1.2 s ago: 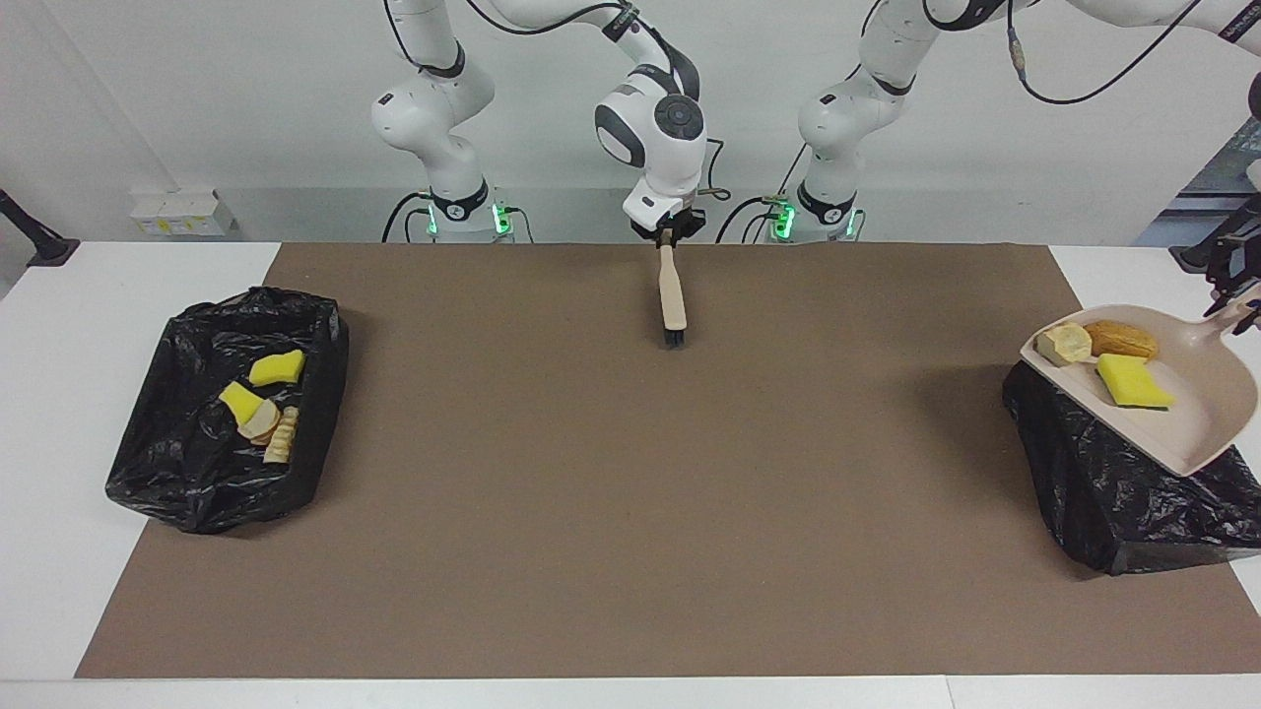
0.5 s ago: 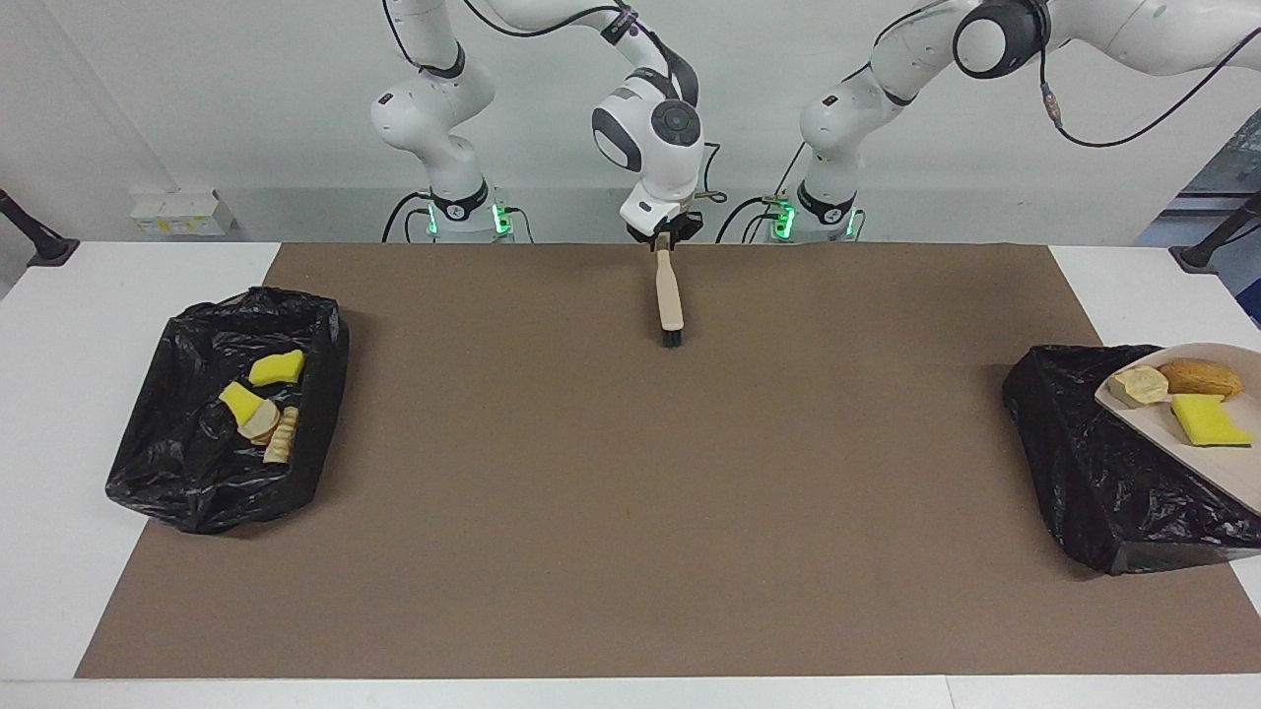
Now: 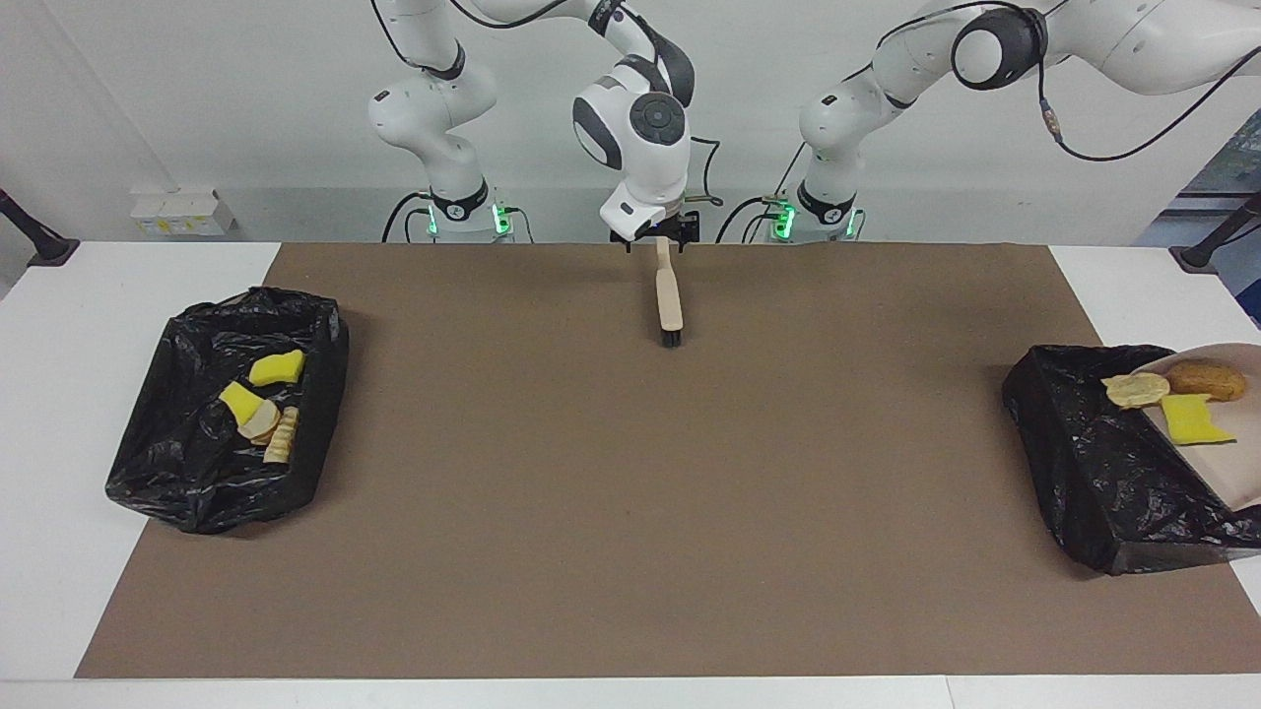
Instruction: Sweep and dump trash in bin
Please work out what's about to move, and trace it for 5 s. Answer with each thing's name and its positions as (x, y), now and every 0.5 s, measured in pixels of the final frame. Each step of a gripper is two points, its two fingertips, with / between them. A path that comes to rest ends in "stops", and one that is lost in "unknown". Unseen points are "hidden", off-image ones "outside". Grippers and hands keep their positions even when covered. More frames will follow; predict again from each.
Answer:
beige dustpan: (1241, 416) (1247, 414) (1252, 389) (1224, 406) (1124, 439) (993, 470) (858, 485) (743, 482) (701, 469) stops
yellow sponge piece: (1194, 420) (1156, 436) (1144, 443) stops
brown bread roll: (1204, 380) (1182, 380) (1158, 373) (1132, 373) stops
robot's left gripper: outside outside outside outside (1218, 401)/(1232, 421) (982, 433)/(994, 451) (821, 416)/(837, 429) (715, 394)/(734, 398) (681, 389)/(700, 389) (676, 387)/(711, 388) (725, 386)/(782, 393)
robot's right gripper: (623, 251)/(673, 252) (553, 290)/(609, 293) (444, 309)/(504, 311) (382, 313)/(445, 311) (302, 307)/(366, 313) (255, 270)/(322, 278) (263, 223)/(331, 233) (271, 233)/(338, 242) (285, 246)/(350, 256) (289, 258)/(355, 266) (288, 258)/(354, 266)

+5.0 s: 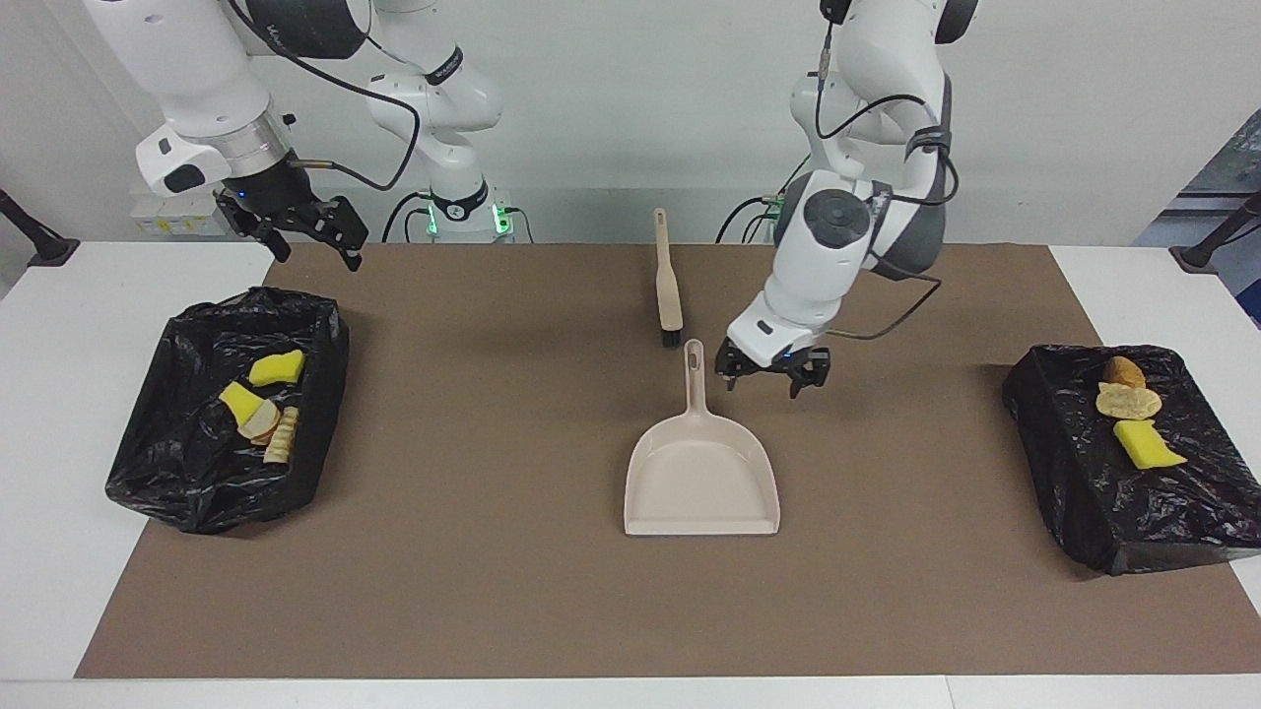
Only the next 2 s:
robot's left gripper: (731, 386)/(788, 393) (904, 358)/(969, 369) (966, 271)/(1039, 282) (962, 247)/(1035, 259) (971, 247)/(1043, 257)

